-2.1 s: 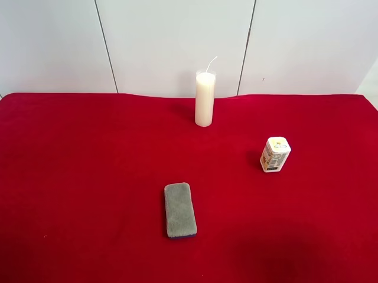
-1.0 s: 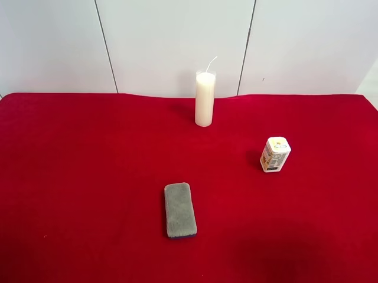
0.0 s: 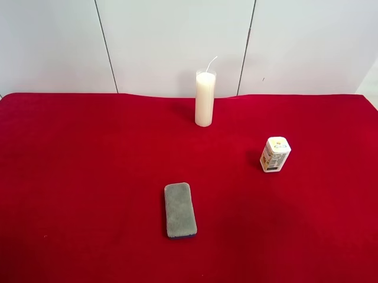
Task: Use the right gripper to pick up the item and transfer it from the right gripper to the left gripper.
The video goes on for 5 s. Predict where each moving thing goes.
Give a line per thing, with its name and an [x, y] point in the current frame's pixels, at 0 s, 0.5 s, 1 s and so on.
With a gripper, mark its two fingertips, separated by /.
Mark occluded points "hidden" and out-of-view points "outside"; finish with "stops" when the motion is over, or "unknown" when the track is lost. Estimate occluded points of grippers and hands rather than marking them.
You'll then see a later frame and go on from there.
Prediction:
small white container with yellow label: [275, 154] [275, 154] [275, 154] [275, 154] [275, 154] [276, 154] [290, 140] [296, 129] [265, 136] [232, 137] [221, 133]
right gripper: outside outside [272, 146]/[317, 140] [264, 158]/[307, 151] [262, 156]/[297, 150] [269, 153]/[288, 150] [281, 137]/[303, 133] [287, 124]/[311, 122] [258, 130]/[281, 127] [225, 130]/[249, 128] [214, 124]/[239, 124]

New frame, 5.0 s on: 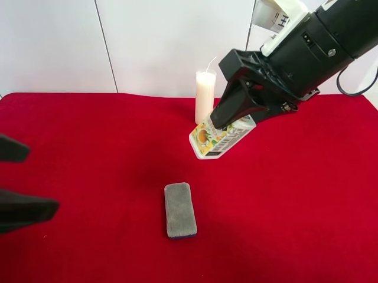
small white container with yellow label: [222, 133] [215, 127] [207, 120] [202, 114] [200, 111] [197, 108] [198, 108] [199, 109] stops
left gripper: [58, 207]/[29, 152] [104, 191]/[76, 134] [151, 174]/[123, 117] [182, 162]/[154, 105] [190, 157]/[163, 101] [202, 156]/[174, 101] [203, 142]/[181, 100] [202, 129]/[187, 105] stops
right gripper: [214, 124]/[239, 124] [207, 117]/[233, 119] [201, 109]/[228, 113] [196, 103]/[223, 108] [194, 100]/[221, 106] [191, 97]/[218, 103] [190, 95]/[218, 102] [185, 94]/[223, 105] [178, 102]/[234, 117] [185, 117]/[241, 130] [249, 126]/[303, 129]

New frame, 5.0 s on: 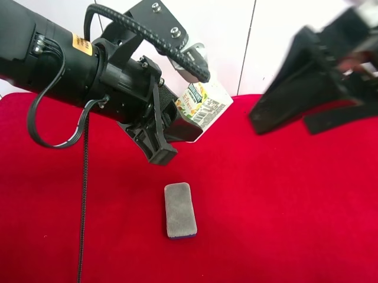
small white container with yellow label: [200, 111] [200, 111] [200, 111] [200, 111] [200, 110] [200, 113] [198, 119] [169, 113] [106, 110] [54, 125] [67, 139]
left gripper: [201, 132]/[187, 107] [201, 132]/[187, 107] [201, 132]/[187, 107] [202, 132]/[187, 107] [202, 132]/[187, 107] [201, 135]/[187, 110] [199, 141]/[185, 115] [171, 133]/[160, 108] [112, 126]/[104, 103] [63, 140]/[54, 117] [76, 153]/[54, 134]

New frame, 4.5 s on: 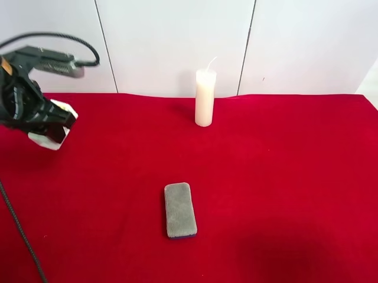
small white container with yellow label: [53, 124] [66, 139] [79, 153] [89, 165] stops
left gripper: [63, 139]/[54, 117] [75, 152]/[54, 133] [87, 165]/[54, 150] [92, 171]/[46, 159] [70, 154]/[16, 141] outside outside outside outside outside outside

